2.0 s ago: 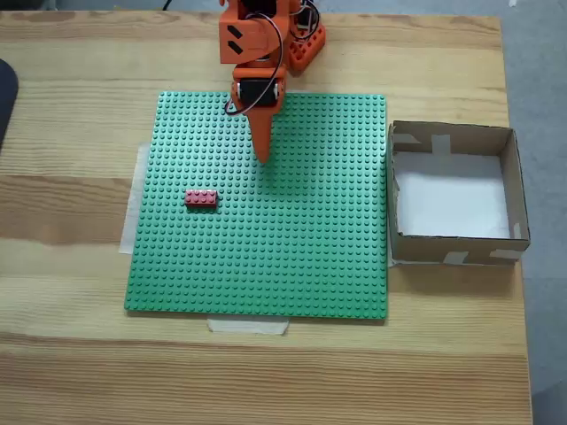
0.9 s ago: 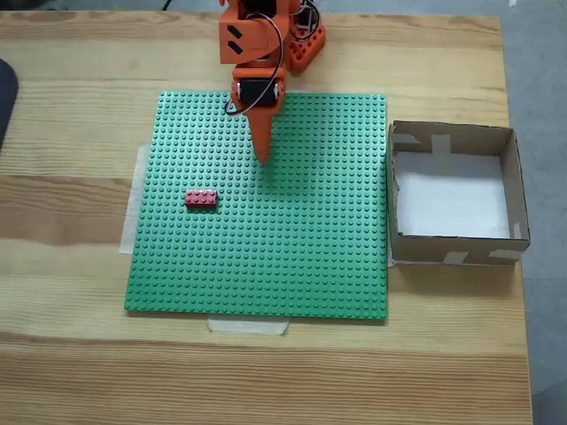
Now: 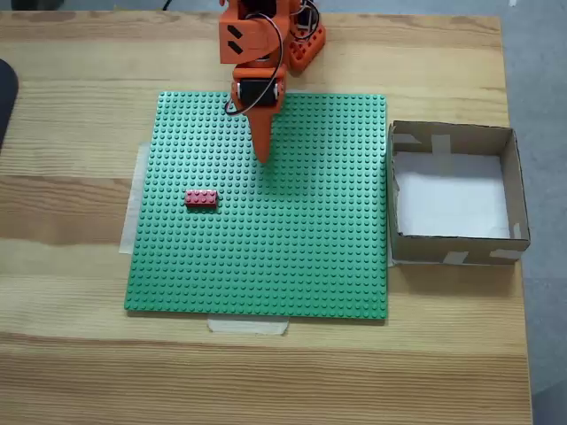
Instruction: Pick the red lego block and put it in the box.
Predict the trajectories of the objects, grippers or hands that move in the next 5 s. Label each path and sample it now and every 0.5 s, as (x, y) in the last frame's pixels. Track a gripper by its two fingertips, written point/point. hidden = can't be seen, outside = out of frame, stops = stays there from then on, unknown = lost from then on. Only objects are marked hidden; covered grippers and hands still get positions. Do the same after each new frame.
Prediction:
orange gripper: (263, 161)/(263, 158) (263, 161)/(263, 158) (263, 161)/(263, 158) (263, 161)/(263, 158) (264, 159)/(264, 157) (261, 154)/(261, 151) (243, 149)/(244, 146) (220, 154)/(221, 151) (206, 165)/(207, 160) (197, 181)/(200, 170) (191, 197)/(196, 177)

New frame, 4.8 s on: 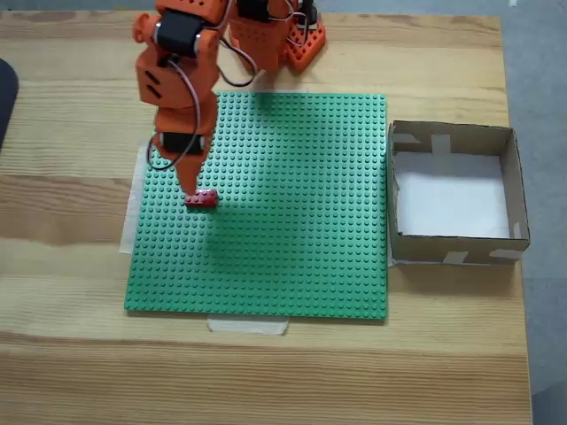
red lego block: (201, 198) (201, 198) (201, 198) (201, 198) (201, 198) (201, 198) (201, 198) (204, 197) (222, 196) (263, 188) (316, 179)
orange gripper: (190, 193)/(195, 174) (192, 202)/(196, 180) (194, 210)/(198, 186) (194, 216)/(198, 189) (195, 220)/(199, 190) (197, 214)/(199, 190) (197, 209)/(200, 190) (202, 208)/(204, 190) (221, 206)/(223, 188) (264, 198)/(264, 180) (320, 188)/(316, 171)

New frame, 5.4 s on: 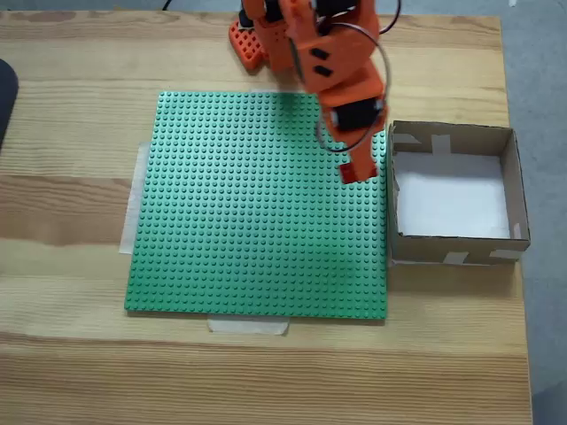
red lego block: (358, 171) (415, 144) (451, 134) (466, 146) (468, 154) (467, 156) (467, 168) (466, 187) (466, 206) stops
orange gripper: (364, 180)/(358, 164) (424, 151)/(415, 138) (462, 140)/(451, 127) (477, 152)/(465, 140) (478, 159)/(467, 148) (477, 162)/(466, 150) (467, 161)/(455, 147) (449, 158)/(435, 142) (431, 156)/(416, 137) (370, 155)/(360, 135) (319, 157)/(315, 139)

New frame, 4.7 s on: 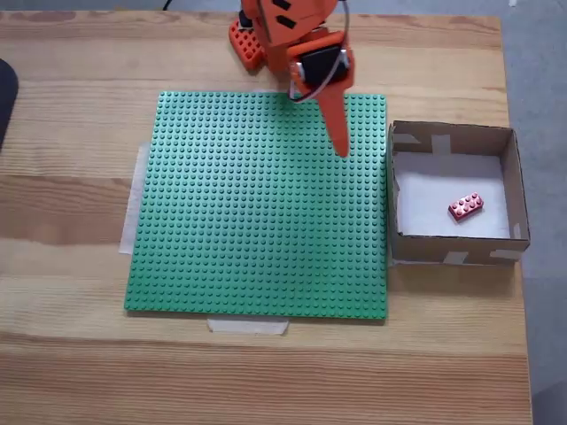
orange gripper: (344, 156)/(336, 135) (303, 158)/(300, 142) (291, 161)/(289, 148) (280, 163)/(278, 154) (270, 165)/(269, 158) stops

